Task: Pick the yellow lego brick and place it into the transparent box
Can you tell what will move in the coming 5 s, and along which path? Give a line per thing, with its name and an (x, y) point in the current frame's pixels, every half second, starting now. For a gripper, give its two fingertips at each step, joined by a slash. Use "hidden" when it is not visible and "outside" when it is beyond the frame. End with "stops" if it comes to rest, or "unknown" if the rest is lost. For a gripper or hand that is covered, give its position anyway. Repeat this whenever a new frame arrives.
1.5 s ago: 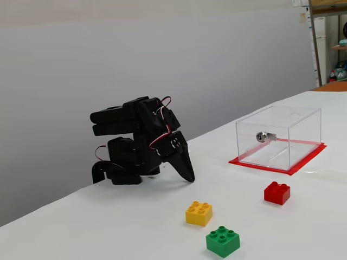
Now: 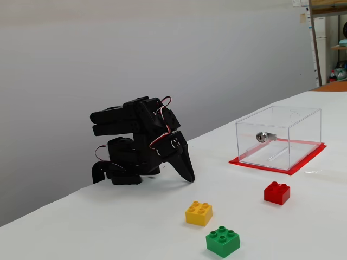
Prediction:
gripper: (193, 180)/(193, 180) (193, 180)/(193, 180) (193, 180)/(193, 180) (205, 175)/(205, 176) (204, 150)/(204, 150) (193, 116)/(193, 116) (169, 116)/(169, 116) (157, 136)/(157, 136) (161, 153)/(149, 155) (173, 154)/(154, 159) (183, 184)/(163, 189)

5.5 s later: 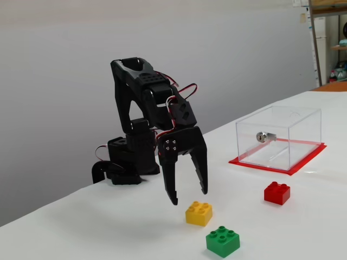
gripper: (202, 198)/(183, 205) (204, 197)/(185, 204) (199, 199)/(176, 207) (202, 197)/(179, 206) (211, 190)/(193, 197) (204, 192)/(193, 198) (193, 197)/(179, 203) (199, 204)/(187, 213) (208, 201)/(193, 211) (209, 203)/(192, 213) (210, 208)/(194, 218)

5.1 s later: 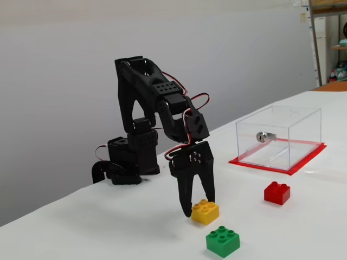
yellow lego brick: (205, 212) (205, 213) (207, 211) (211, 194) (216, 166) (222, 122) (237, 97) (256, 91) (272, 87) (274, 91) (275, 96)
gripper: (211, 209)/(194, 219) (208, 213)/(192, 224) (207, 216)/(195, 225) (208, 215)/(200, 220) (217, 174)/(209, 178) (225, 129)/(218, 132) (241, 105)/(238, 108) (257, 86)/(257, 88) (274, 91)/(277, 93) (271, 96)/(275, 98) (273, 97)/(277, 99)

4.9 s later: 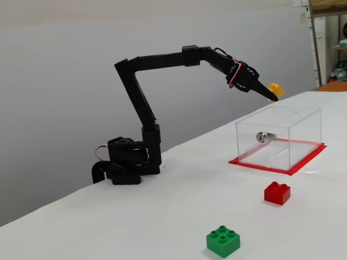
yellow lego brick: (275, 92) (277, 110) (280, 129) (282, 147) stops
gripper: (273, 97)/(276, 99) (274, 97)/(281, 102) (274, 97)/(281, 101) (273, 93)/(274, 94) (245, 111)/(245, 111) (219, 134)/(219, 134) (199, 152)/(199, 152) (191, 171)/(191, 171) (191, 180)/(191, 180) (187, 181)/(187, 181) (187, 181)/(187, 181)

